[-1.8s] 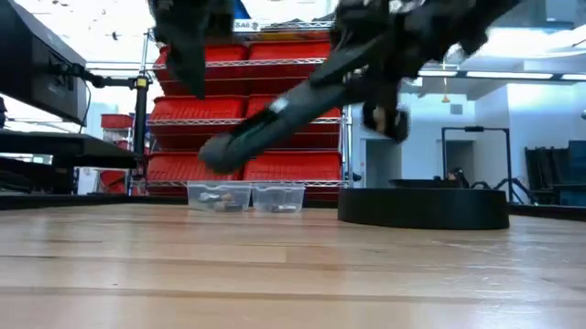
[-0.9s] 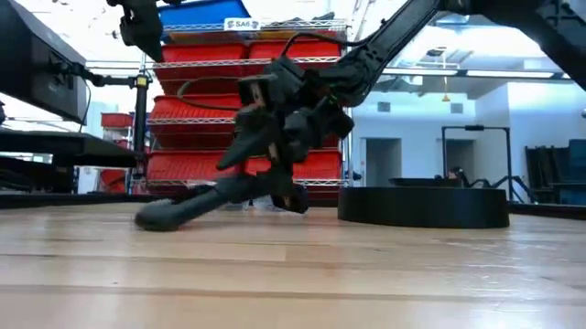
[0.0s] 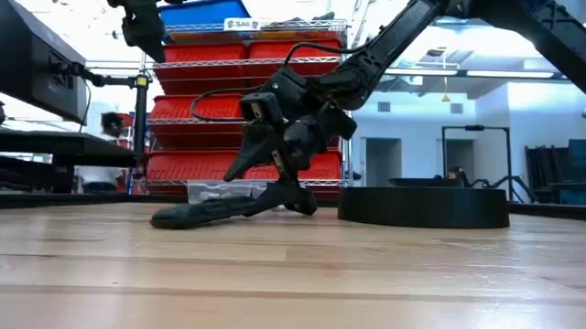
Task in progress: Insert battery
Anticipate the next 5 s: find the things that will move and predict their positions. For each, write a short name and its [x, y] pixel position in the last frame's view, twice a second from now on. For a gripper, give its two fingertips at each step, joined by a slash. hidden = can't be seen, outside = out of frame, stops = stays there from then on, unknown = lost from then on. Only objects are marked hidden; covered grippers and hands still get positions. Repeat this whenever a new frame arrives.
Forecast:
black remote control: [207, 212] [203, 213] [200, 214] [197, 215] [194, 217] [194, 217] [194, 217] [194, 217] [194, 217] [197, 217] [210, 218]
left gripper: [160, 62]/[165, 62] [160, 62]/[165, 62] [161, 62]/[166, 62] [171, 63]/[176, 51] [181, 64]/[187, 40] [177, 83]/[183, 61] [174, 102]/[180, 81] [169, 109]/[182, 85] [197, 120]/[222, 80] [183, 197]/[220, 161] [111, 219]/[132, 208]
right gripper: [224, 180]/[244, 216] [224, 181]/[243, 217] [226, 160]/[231, 212] [248, 99]/[252, 148] [269, 38]/[273, 84] [273, 46]/[282, 87] [277, 53]/[291, 89] [308, 42]/[318, 57] [338, 31]/[342, 33] [345, 29]/[349, 32] [347, 30]/[352, 33]

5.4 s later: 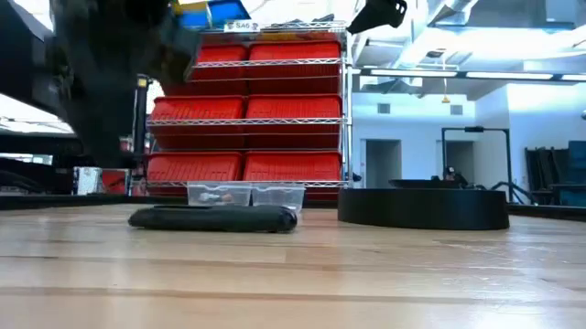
left gripper: [106, 168]/[119, 164] [170, 157]/[184, 151] [234, 145]/[250, 138] [262, 164]/[276, 159] [263, 188]/[274, 187] [259, 195]/[271, 196] [255, 198]/[268, 199] [251, 201]/[266, 203] [248, 204]/[267, 205] [252, 204]/[269, 206] [260, 205]/[271, 206]
right gripper: [347, 30]/[352, 33] [345, 31]/[353, 42] [343, 32]/[354, 50] [355, 55]/[364, 69] [368, 81]/[376, 91] [371, 88]/[379, 98] [369, 87]/[378, 97] stops

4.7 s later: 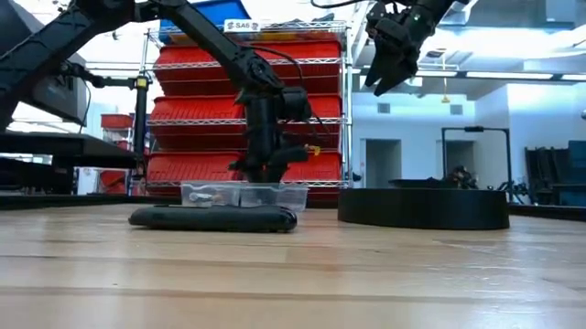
silver battery: hidden hidden hidden hidden hidden hidden [278, 186] [280, 140] [286, 79] [284, 5] hidden
copper-tipped battery: hidden hidden hidden hidden hidden hidden [285, 182] [289, 137] [297, 77] [293, 3] hidden
left gripper: [256, 203]/[271, 205] [262, 207]/[271, 207] [260, 207]/[272, 207] [261, 207]/[272, 207] [262, 207]/[272, 207] [266, 207]/[273, 207] [277, 186]/[283, 186] [280, 144]/[288, 144] [287, 84]/[296, 85] [284, 8]/[295, 11] outside
right gripper: [365, 85]/[376, 96] [365, 85]/[376, 96] [365, 85]/[376, 96] [367, 86]/[377, 96] [367, 86]/[377, 96] [367, 86]/[377, 96] [369, 87]/[378, 97] [379, 69]/[387, 80] [391, 34]/[396, 51] [389, 0]/[387, 33] [353, 0]/[357, 0]

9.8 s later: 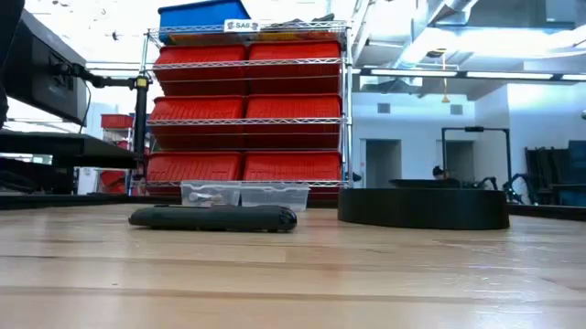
silver battery: hidden hidden hidden hidden hidden hidden hidden hidden [293, 21] [223, 97] [219, 129]
copper-tipped battery: hidden hidden hidden hidden [269, 77] [274, 159] [275, 200] hidden hidden hidden hidden
left gripper: outside outside outside outside [270, 78]/[276, 78] [274, 142]/[282, 139] [261, 140]/[271, 137] [203, 75]/[210, 73] [136, 88]/[141, 86] [109, 148]/[116, 146] [116, 169]/[124, 166]
right gripper: outside outside outside outside outside outside outside outside [296, 14]/[303, 18] [225, 85]/[233, 93] [225, 117]/[231, 127]

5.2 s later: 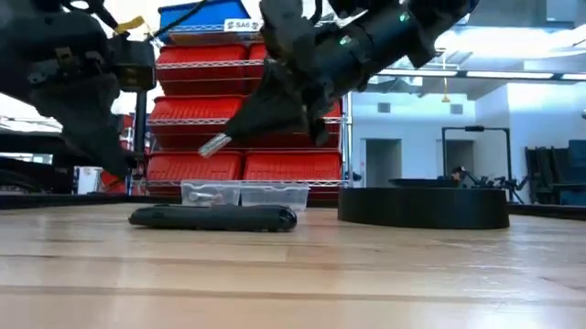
black remote control: [213, 218] [213, 218] [213, 218] [216, 218] [219, 218] [222, 218] [224, 218] [226, 217] [226, 217] [230, 217] [240, 216]
silver battery: [218, 143] [209, 183] [211, 183] [209, 195] [211, 197] [214, 199] [216, 201] [211, 202] [199, 205] [190, 209] hidden
left gripper: [119, 177]/[127, 175] [104, 225]/[114, 223] [95, 223]/[114, 224] [131, 218]/[146, 217] [131, 221]/[146, 219] [132, 224]/[145, 221] [132, 227]/[144, 223] [135, 228]/[146, 224] [135, 228]/[146, 224] [139, 227]/[150, 223] [149, 224]/[161, 220]
right gripper: [224, 130]/[231, 140] [215, 167]/[223, 179] [217, 168]/[225, 179] [213, 184]/[223, 196] [216, 187]/[225, 198] [218, 190]/[226, 200] [221, 193]/[228, 203] [215, 192]/[223, 203] [201, 198]/[210, 208] [195, 200]/[203, 209] [201, 197]/[210, 207]

